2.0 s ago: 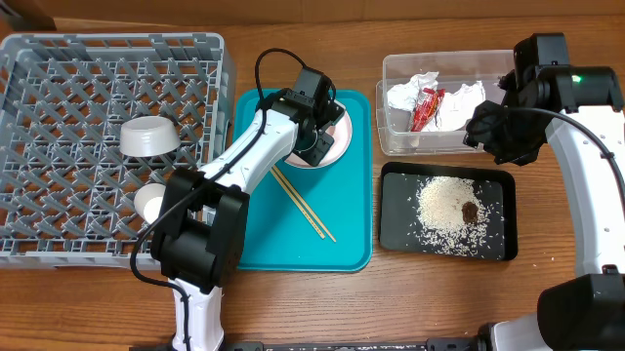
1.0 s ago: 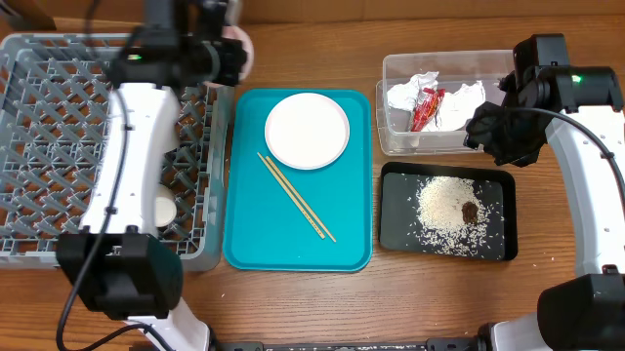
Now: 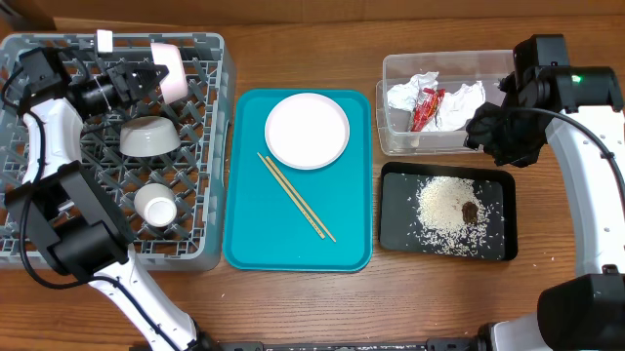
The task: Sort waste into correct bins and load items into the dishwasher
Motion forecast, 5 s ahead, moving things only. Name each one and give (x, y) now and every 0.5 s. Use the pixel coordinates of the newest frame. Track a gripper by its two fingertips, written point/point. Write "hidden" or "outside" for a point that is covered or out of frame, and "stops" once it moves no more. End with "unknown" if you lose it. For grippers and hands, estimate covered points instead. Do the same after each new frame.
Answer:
pink bowl: (170, 72) (172, 63) (175, 64) (173, 67) (158, 81) (159, 85) (161, 88) stops
robot's left gripper: (167, 69)/(167, 69) (166, 61)/(166, 61) (169, 61)/(169, 61) (169, 68)/(169, 68) (133, 89)/(131, 74) (117, 93)/(135, 68) (217, 141)/(261, 120) (256, 196)/(298, 177) (249, 200)/(287, 185) (247, 194)/(286, 181) (247, 193)/(285, 181)
robot's right gripper: (466, 144)/(493, 154) (466, 144)/(493, 155) (466, 145)/(493, 156) (467, 147)/(493, 158) (467, 148)/(493, 158) (463, 145)/(495, 158) (451, 141)/(485, 151) stops

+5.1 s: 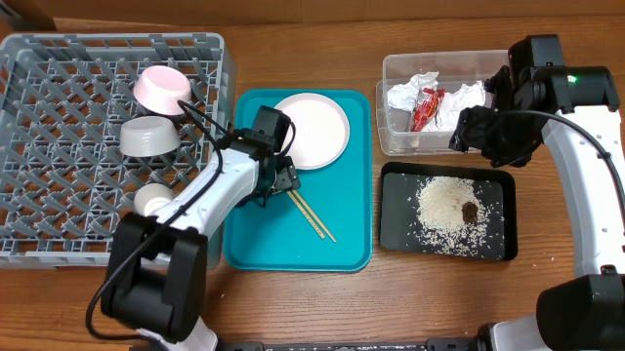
wooden chopstick: (291, 195) (268, 219) (270, 214) (239, 175) (220, 154) (214, 150) stops
wooden chopstick: (301, 199) (301, 199) (301, 199) (301, 199) (301, 199) (301, 199) (301, 199) (299, 200) (295, 203) (282, 195) (236, 145)
robot's left gripper: (247, 195)/(285, 182) (253, 203)/(282, 194) (267, 201)/(267, 201) (247, 163)/(247, 163) (196, 124)/(196, 124) (210, 137)/(235, 134) (279, 173)/(306, 163) (283, 200)/(309, 188) (287, 203)/(299, 197) (281, 203)/(281, 203) (233, 133)/(234, 133)

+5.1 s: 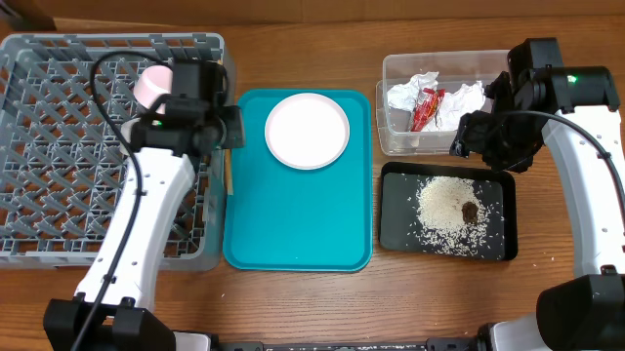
wooden chopstick: (227, 135) (203, 128) (193, 127) (191, 130) (191, 134) (191, 138) (192, 143) stops
robot's left gripper: (222, 126)/(222, 126) (211, 130)/(213, 130) (198, 116)/(223, 120) (208, 116)/(228, 118) (211, 107)/(218, 107) (195, 101)/(204, 102) (198, 113)/(208, 114) (199, 117)/(211, 119) (197, 123)/(212, 126) (199, 121)/(214, 126) (207, 125)/(210, 126)

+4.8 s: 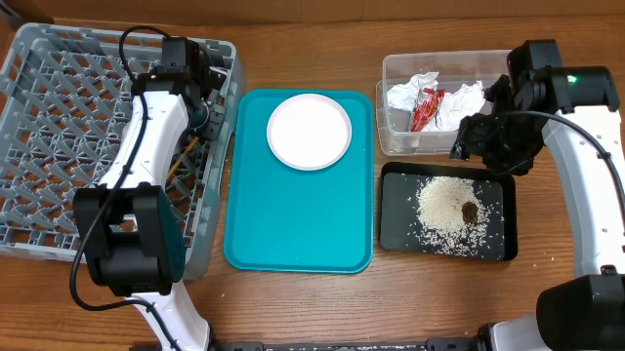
wooden chopstick: (189, 147) (187, 145) (185, 138) (190, 129) (200, 132) (202, 138) (202, 141) hidden hidden hidden hidden
robot's left gripper: (200, 123)/(213, 127) (207, 122)/(208, 123) (197, 105)/(197, 105) (201, 93)/(201, 93) (204, 91)/(204, 91) (205, 101)/(205, 101) (207, 119)/(209, 119) (189, 94)/(228, 95) (280, 80)/(316, 91) (326, 123)/(353, 139) (315, 161)/(331, 172)

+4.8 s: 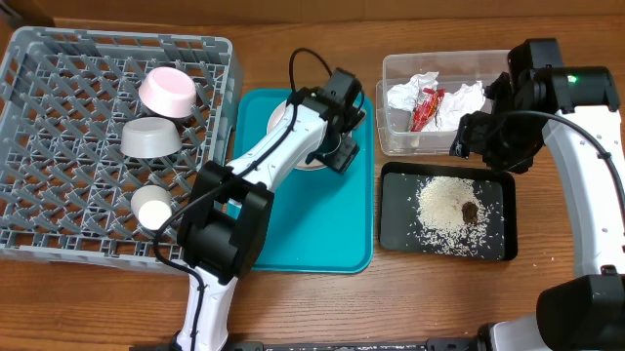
pale pink plate: (309, 132) (293, 136) (270, 113) (231, 84) (214, 81) (213, 94) (211, 100) stops
robot's left gripper: (319, 150)/(343, 164) (319, 165)/(319, 165) (322, 119)/(322, 119) (253, 82)/(253, 82) (226, 71)/(226, 71) (213, 84)/(229, 79) (193, 86)/(224, 79) (149, 124)/(188, 112) (155, 128)/(201, 118) (141, 162)/(193, 153) (143, 222)/(204, 216)
robot's right gripper: (452, 153)/(486, 163) (452, 153)/(486, 163) (452, 154)/(486, 164) (452, 154)/(486, 165) (452, 155)/(486, 165) (452, 155)/(486, 165) (451, 146)/(485, 156) (429, 111)/(457, 116) (433, 96)/(453, 98) (445, 110)/(470, 112) (454, 170)/(510, 171)

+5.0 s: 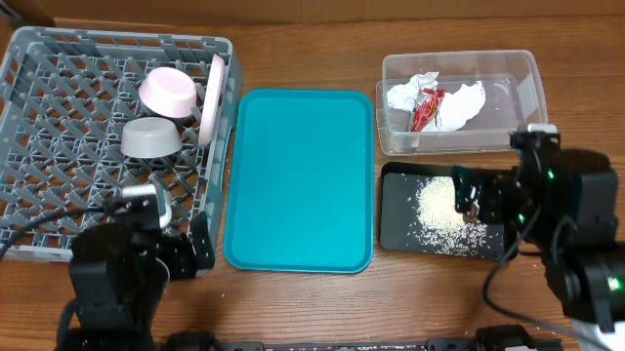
robot's left gripper: (143, 222)/(204, 216) (147, 236)/(207, 230) stops
robot's right gripper: (454, 170)/(510, 171) (453, 172)/(508, 174) (451, 174)/(505, 176) (476, 201)/(535, 200) (467, 190)/(521, 186) (454, 195)/(507, 191) (451, 199)/(503, 194) stops

